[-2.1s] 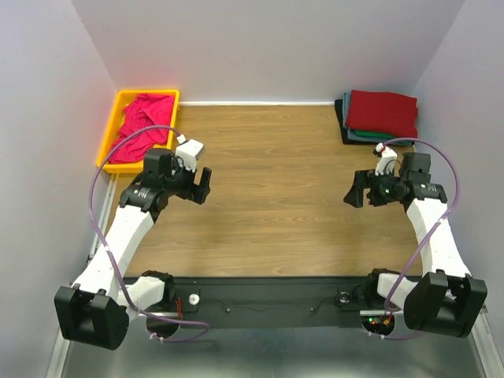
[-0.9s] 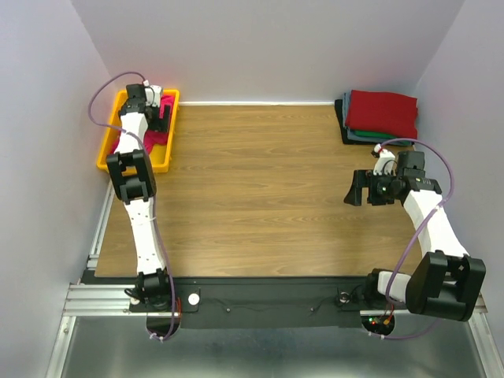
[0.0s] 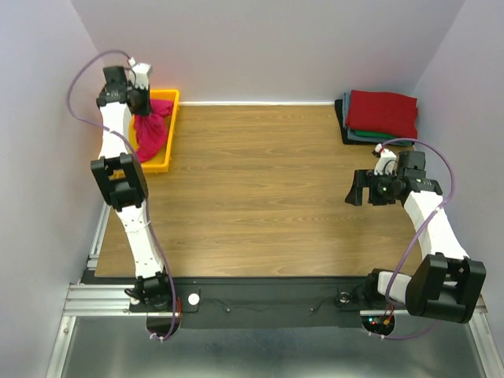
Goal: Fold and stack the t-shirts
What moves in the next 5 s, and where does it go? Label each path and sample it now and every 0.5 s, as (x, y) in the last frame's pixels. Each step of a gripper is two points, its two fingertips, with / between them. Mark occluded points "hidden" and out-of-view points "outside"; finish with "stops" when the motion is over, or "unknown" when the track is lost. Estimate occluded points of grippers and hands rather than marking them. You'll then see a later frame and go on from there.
pink t-shirt: (146, 128) (217, 114) (271, 180) (271, 182) (271, 185) (272, 189) (268, 200) (268, 200) (268, 199) (264, 150) (277, 106)
robot's left gripper: (152, 110)/(152, 110) (211, 93)/(214, 96) (211, 184)/(221, 203) (215, 184)/(227, 198) (208, 184)/(222, 195) (199, 195)/(202, 197) (199, 171)/(209, 182) (222, 190)/(229, 197) (229, 190)/(229, 190) (228, 79)/(228, 79) (211, 76)/(211, 76)
robot's right gripper: (346, 199)/(368, 198) (353, 182)/(376, 178) (346, 192)/(362, 187) (314, 157)/(328, 152) (301, 148)/(313, 144) (320, 176)/(324, 174) (325, 185)/(335, 177) (308, 185)/(317, 181) (310, 181)/(310, 181) (329, 91)/(329, 91) (347, 91)/(347, 91)

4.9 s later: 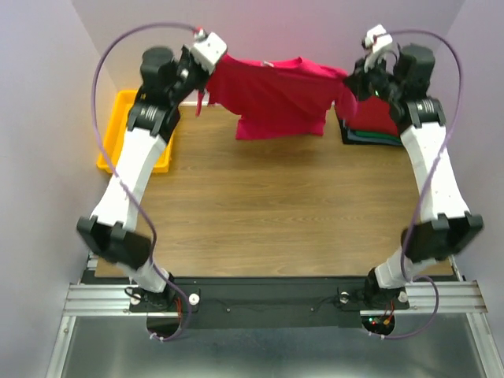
pink t-shirt: (277, 94) (278, 180) (276, 183) (276, 183) (273, 214) (275, 217) (276, 218) (276, 218) (276, 219) (277, 222) (279, 228)
robot's left gripper: (212, 61)/(212, 61) (202, 193)/(208, 212) (208, 189)/(214, 197) (206, 203)/(209, 206) (210, 143)/(217, 149) (226, 180)/(232, 185) (222, 214)/(226, 220) (232, 211)/(235, 217) (212, 226)/(214, 231) (180, 224)/(184, 230) (222, 199)/(226, 204)
robot's right gripper: (347, 78)/(347, 78) (337, 206)/(349, 182) (318, 175)/(324, 168) (313, 189)/(317, 185) (283, 231)/(284, 224) (314, 195)/(318, 191) (316, 196)/(320, 193) (316, 196)/(320, 193) (320, 196)/(323, 194) (326, 204)/(329, 202) (320, 242)/(322, 239)

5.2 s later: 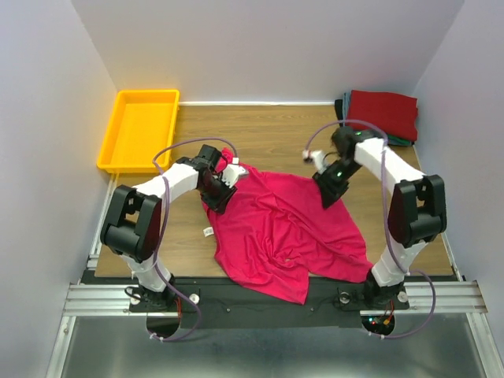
pink t-shirt: (280, 230) (274, 229) (270, 229) (264, 231) (260, 232) stops
robot's left gripper: (220, 208)/(223, 212) (187, 208)/(193, 213) (194, 187)/(201, 193) (195, 181)/(202, 186) (196, 181)/(203, 186) (196, 179)/(204, 185) (196, 179)/(204, 184) (197, 179)/(204, 185) stops
robot's right gripper: (324, 208)/(327, 205) (330, 183)/(339, 180) (322, 187)/(323, 187) (289, 194)/(289, 194) (282, 211)/(288, 204) (275, 200)/(280, 195) (261, 204)/(266, 199) (266, 210)/(268, 206) (281, 213)/(282, 213) (292, 213)/(295, 203) (289, 236)/(287, 223)

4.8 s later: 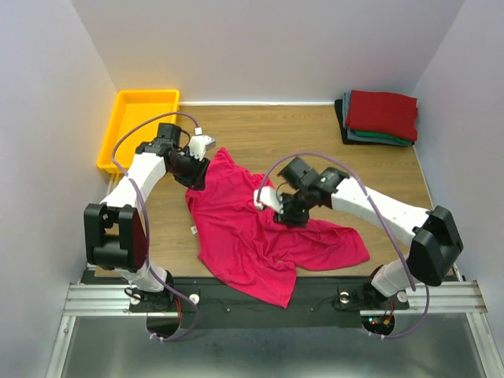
pink t-shirt: (260, 232) (260, 232) (260, 232) (260, 232) (260, 232) (260, 232) (260, 232) (263, 231) (265, 231) (268, 231) (274, 235)
robot's left gripper: (197, 183)/(205, 188) (196, 184)/(204, 190) (196, 184)/(204, 190) (196, 185)/(204, 190) (197, 185)/(204, 191) (197, 185)/(205, 191) (197, 180)/(205, 185) (210, 145)/(219, 150) (221, 159)/(223, 160) (245, 178)/(246, 180) (221, 187)/(226, 201)
robot's right gripper: (289, 226)/(288, 217) (284, 231)/(282, 219) (287, 230)/(286, 224) (285, 222)/(285, 220) (285, 226)/(284, 219) (283, 222)/(282, 219) (300, 216)/(300, 216) (341, 222)/(341, 222) (345, 204)/(345, 204) (348, 188)/(348, 188) (348, 188)/(348, 188)

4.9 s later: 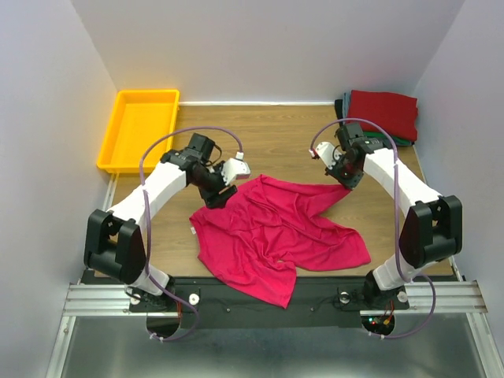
pink t-shirt: (274, 235) (274, 235) (274, 235) (274, 235) (271, 234) (258, 218) (256, 213) (257, 211) (274, 161) (282, 90) (280, 120)
robot's left gripper: (220, 192)/(225, 207) (240, 192)/(245, 204) (277, 215)/(280, 230) (277, 212)/(280, 226) (275, 213)/(275, 213) (247, 176)/(247, 176) (245, 202)/(247, 206) (241, 190)/(241, 190) (190, 88)/(190, 88) (173, 22)/(173, 22) (227, 61)/(227, 61)
robot's right gripper: (348, 187)/(348, 187) (347, 189)/(347, 189) (346, 191)/(346, 191) (346, 191)/(346, 191) (347, 190)/(347, 190) (356, 176)/(356, 176) (356, 180)/(356, 180) (358, 179)/(358, 179) (388, 121)/(388, 121) (416, 42)/(416, 42) (370, 58)/(370, 58)

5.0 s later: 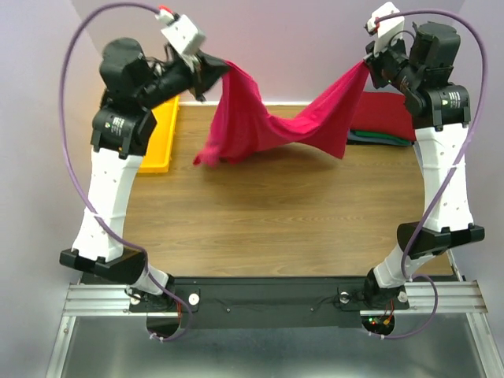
pink t-shirt: (280, 120) (274, 117) (258, 107) (265, 98) (273, 197) (275, 250) (268, 255) (261, 230) (260, 224) (260, 224) (259, 208)
robot's left gripper: (226, 61)/(226, 61) (185, 9)/(185, 9) (157, 3)/(157, 3) (101, 30)/(101, 30) (36, 107)/(36, 107) (186, 158)/(186, 158) (199, 175)/(199, 175) (203, 132)/(204, 133) (192, 123)/(203, 130) (193, 177)/(200, 181) (184, 167)/(191, 170)
robot's right gripper: (370, 58)/(370, 58) (378, 31)/(378, 31) (385, 17)/(385, 17) (480, 11)/(480, 11) outside (364, 143)/(364, 143) (341, 176)/(341, 176) (336, 148)/(336, 148) (334, 138)/(346, 127) (331, 180)/(337, 174) (337, 182)/(343, 177)

